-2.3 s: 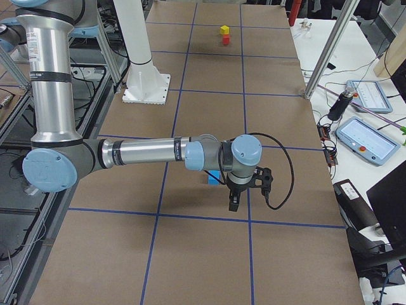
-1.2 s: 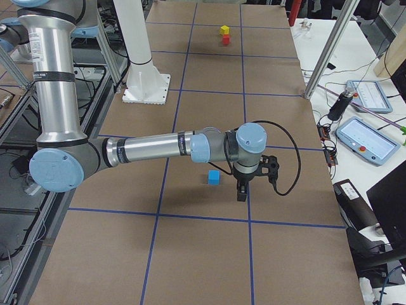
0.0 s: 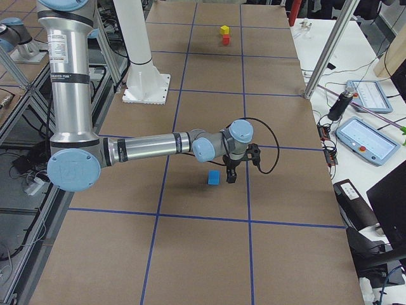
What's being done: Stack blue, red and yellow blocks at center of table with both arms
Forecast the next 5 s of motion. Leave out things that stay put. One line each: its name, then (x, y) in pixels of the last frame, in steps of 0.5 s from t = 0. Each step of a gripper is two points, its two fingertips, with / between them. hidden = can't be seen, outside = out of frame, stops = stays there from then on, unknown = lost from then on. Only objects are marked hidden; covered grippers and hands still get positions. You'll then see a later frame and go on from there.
blue block: (214, 177) (214, 177) (214, 177) (214, 177) (214, 177) (214, 176) (225, 150) (238, 120) (246, 97) (244, 86) (237, 85)
robot's right gripper: (226, 162)/(229, 180) (218, 165)/(220, 182) (215, 167)/(216, 184) (214, 168)/(216, 185) (214, 169)/(216, 185) (214, 171)/(215, 181) (221, 154)/(222, 163) (241, 114)/(242, 122) (248, 90)/(249, 96) (245, 83)/(246, 88) (238, 82)/(238, 87)

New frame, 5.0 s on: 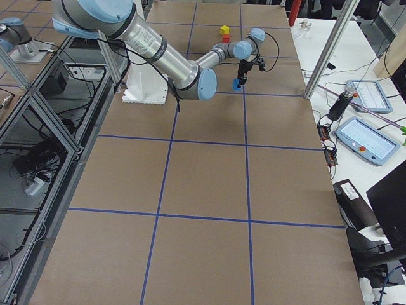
robot's left gripper: outside outside outside outside outside outside (231, 5)/(231, 11) (230, 22)/(231, 28) (229, 30)/(230, 36) (229, 30)/(229, 37) (227, 33)/(227, 40)
robot's right gripper: (237, 82)/(238, 87) (234, 83)/(235, 88) (234, 87)/(234, 92) (233, 86)/(233, 92) (235, 81)/(235, 91) (247, 79)/(246, 90) (256, 96)/(256, 108) (257, 106)/(257, 119) stops

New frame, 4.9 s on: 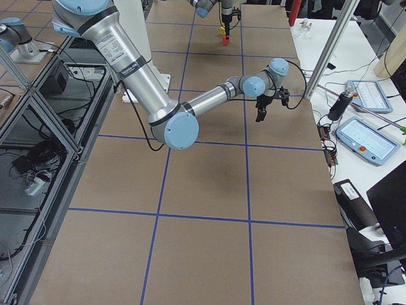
red block: (226, 39) (226, 39) (226, 39) (228, 40) (233, 44) (236, 55) (238, 67) hidden hidden hidden hidden
robot's left gripper: (228, 32)/(228, 39) (226, 34)/(227, 41) (226, 36)/(227, 41) (227, 36)/(227, 40) (235, 40)/(235, 44) (235, 52)/(234, 57) (238, 66)/(237, 71) (237, 72)/(237, 78) (237, 76)/(236, 82) stops

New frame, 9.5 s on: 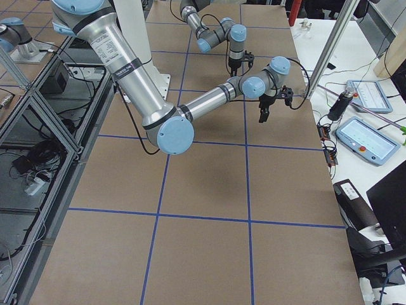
robot's left gripper: (233, 80)/(232, 85) (234, 80)/(233, 85) (234, 77)/(233, 86) (240, 70)/(239, 79) (241, 52)/(240, 60) (238, 34)/(238, 42) (240, 23)/(236, 30) (235, 19)/(229, 25) (231, 22)/(224, 27) stops

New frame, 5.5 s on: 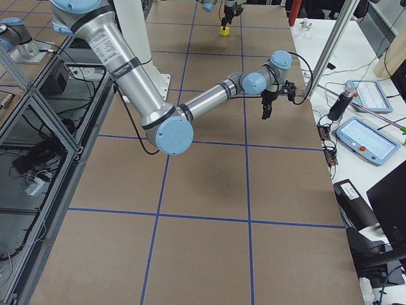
yellow block: (225, 30) (225, 30) (225, 30) (225, 31) (226, 31) (227, 32) (230, 34) (236, 37) (240, 46) (241, 59) (243, 68)
robot's left gripper: (230, 24)/(225, 30) (230, 25)/(224, 30) (229, 26)/(223, 30) (228, 26)/(222, 31) (227, 27)/(223, 31) (226, 29)/(223, 32) (233, 31)/(231, 33) (241, 30)/(240, 34) (239, 43)/(239, 47) (242, 58)/(242, 63) (242, 68)/(242, 73)

